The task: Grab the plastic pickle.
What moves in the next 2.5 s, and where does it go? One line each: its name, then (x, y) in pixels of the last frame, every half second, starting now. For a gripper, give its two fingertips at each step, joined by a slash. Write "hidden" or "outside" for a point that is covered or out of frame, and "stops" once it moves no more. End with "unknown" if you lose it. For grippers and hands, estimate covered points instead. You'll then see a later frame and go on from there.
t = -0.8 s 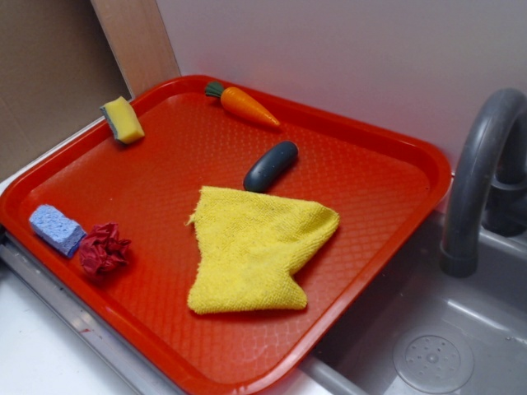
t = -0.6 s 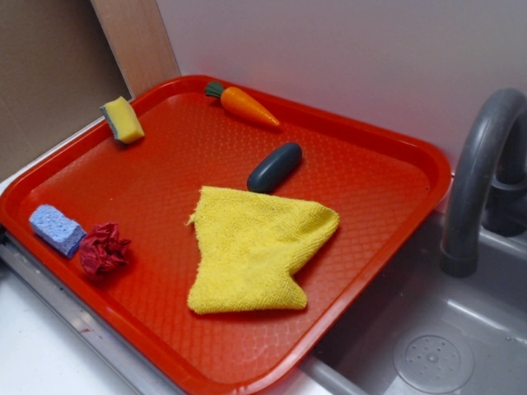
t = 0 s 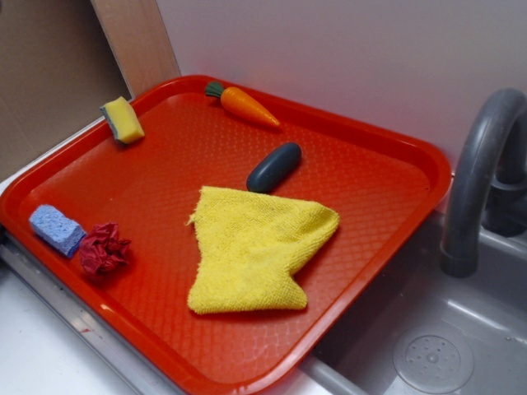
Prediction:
dark green plastic pickle: (274, 168) (271, 167) (271, 167) (271, 167) (267, 167) (263, 167)
robot's right gripper: outside (96, 32)/(138, 45) (208, 86)/(256, 107) (247, 137)/(293, 162) (249, 160)/(287, 182) (250, 160)/(277, 178)

